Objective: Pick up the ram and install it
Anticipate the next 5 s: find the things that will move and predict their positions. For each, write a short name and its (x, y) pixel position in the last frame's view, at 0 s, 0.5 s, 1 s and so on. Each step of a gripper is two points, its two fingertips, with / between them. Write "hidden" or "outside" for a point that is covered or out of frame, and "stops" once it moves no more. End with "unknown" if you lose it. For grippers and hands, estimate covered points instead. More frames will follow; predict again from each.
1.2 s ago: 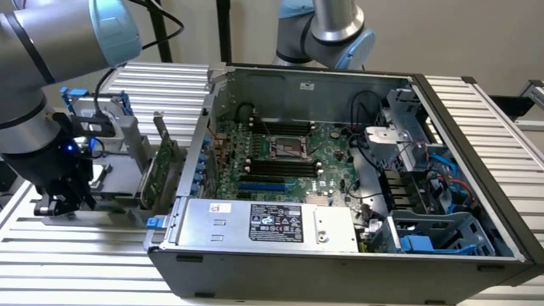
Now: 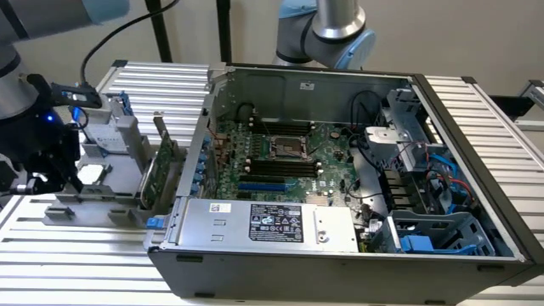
green RAM stick: (75, 189) (77, 181) (79, 173) (81, 164) (82, 156) (95, 150) (109, 147) (126, 144) (143, 144) (160, 144) (177, 143)
gripper: (74, 189)/(74, 189) (69, 180)/(69, 180) (69, 171)/(69, 171) (77, 162)/(77, 162) (88, 155)/(88, 155) (101, 149)/(101, 149) (116, 145)/(116, 145) (133, 144)/(133, 144) (150, 143)/(150, 143) (167, 143)/(167, 143) (184, 143)/(184, 143)

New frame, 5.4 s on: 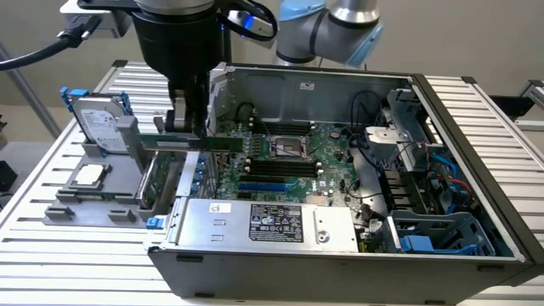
green RAM stick: (190, 143) (208, 143) (226, 144) (244, 144) (260, 142) (273, 140) (286, 136) (287, 131) (289, 126) (290, 121) (290, 121)
gripper: (198, 143)/(198, 143) (215, 143)/(215, 143) (233, 143)/(233, 143) (250, 144)/(250, 144) (267, 143)/(267, 143) (282, 141)/(282, 141) (291, 136)/(291, 136) (295, 130)/(295, 130) (296, 125)/(296, 125) (295, 122)/(295, 122) (295, 121)/(295, 121)

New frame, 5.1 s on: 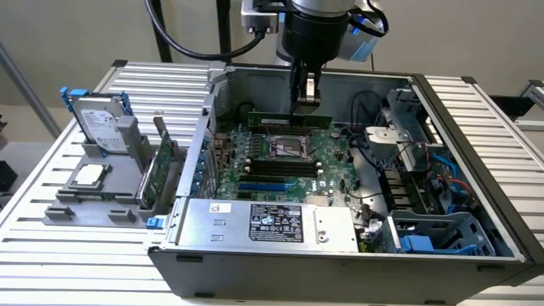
green RAM stick: (290, 121) (290, 121) (290, 121) (289, 121) (288, 120) (287, 120) (287, 122) (287, 125) (287, 129) (286, 133) (286, 138)
gripper: (295, 121)/(295, 121) (295, 121)/(295, 121) (295, 121)/(295, 121) (294, 122)/(294, 122) (293, 121)/(293, 121) (292, 120)/(292, 120) (291, 122)/(291, 122) (291, 126)/(291, 126) (290, 130)/(290, 130) (290, 134)/(290, 134) (289, 138)/(289, 138)

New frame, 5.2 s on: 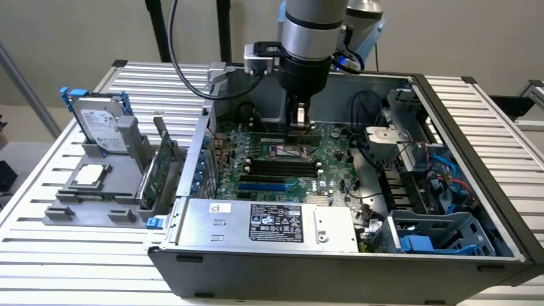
green RAM stick: (286, 139) (285, 144) (285, 148) (285, 151) (285, 154) (284, 157) (284, 161) (284, 163) stops
gripper: (289, 140)/(289, 140) (289, 144)/(289, 144) (289, 148)/(289, 148) (290, 152)/(290, 152) (290, 155)/(290, 155) (290, 158)/(290, 158) (289, 161)/(289, 161) (289, 164)/(289, 164) stops

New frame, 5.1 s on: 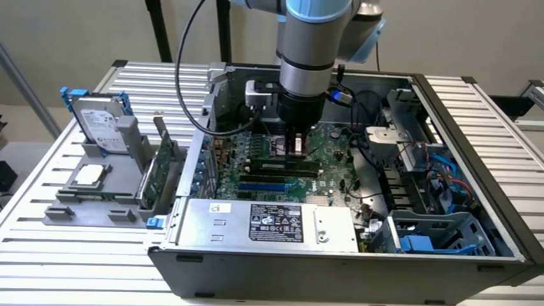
gripper: (289, 166)/(289, 166) (289, 166)/(289, 166) (288, 166)/(288, 166) (288, 166)/(288, 166) (288, 166)/(288, 166) (288, 166)/(288, 166) (287, 167)/(287, 167) (287, 147)/(289, 178) (286, 141)/(288, 172) (286, 157)/(286, 157) (286, 157)/(286, 157)

